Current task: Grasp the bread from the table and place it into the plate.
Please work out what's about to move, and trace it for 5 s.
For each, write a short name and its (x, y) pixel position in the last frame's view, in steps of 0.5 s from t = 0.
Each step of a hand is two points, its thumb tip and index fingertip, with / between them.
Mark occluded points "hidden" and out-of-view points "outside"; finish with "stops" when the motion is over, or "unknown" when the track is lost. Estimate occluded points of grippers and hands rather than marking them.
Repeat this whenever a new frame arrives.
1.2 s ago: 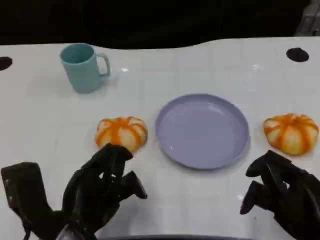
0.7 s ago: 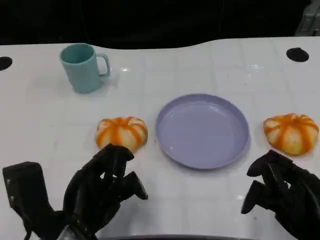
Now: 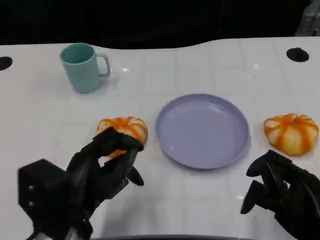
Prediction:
orange striped bread roll: (122, 134) (122, 134) (122, 134) (122, 134) (122, 134) (122, 134) (122, 134) (122, 134) (120, 134) (145, 120) (170, 106)
left black robot hand: (135, 151)/(142, 148) (148, 159)/(151, 137) (140, 160)/(146, 127) (120, 162)/(136, 103) (118, 162)/(135, 110) (118, 159)/(135, 113) (119, 155)/(135, 115) (121, 151)/(134, 116) (118, 152)/(134, 121) (141, 138)/(157, 107) (165, 124)/(181, 93)

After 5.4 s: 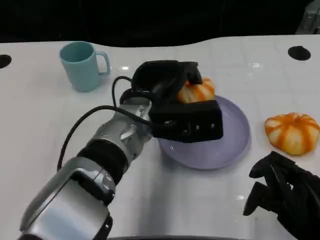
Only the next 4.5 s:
orange striped bread roll: (190, 94) (198, 111) (205, 127) (211, 140) stops
left black robot hand: (183, 113)/(200, 83) (187, 120)/(206, 88) (191, 127)/(213, 93) (195, 129)/(218, 94) (196, 111)/(218, 79) (199, 93)/(211, 65) (183, 122)/(179, 85) (157, 160)/(140, 121) (146, 185)/(126, 148) (150, 201)/(133, 163)

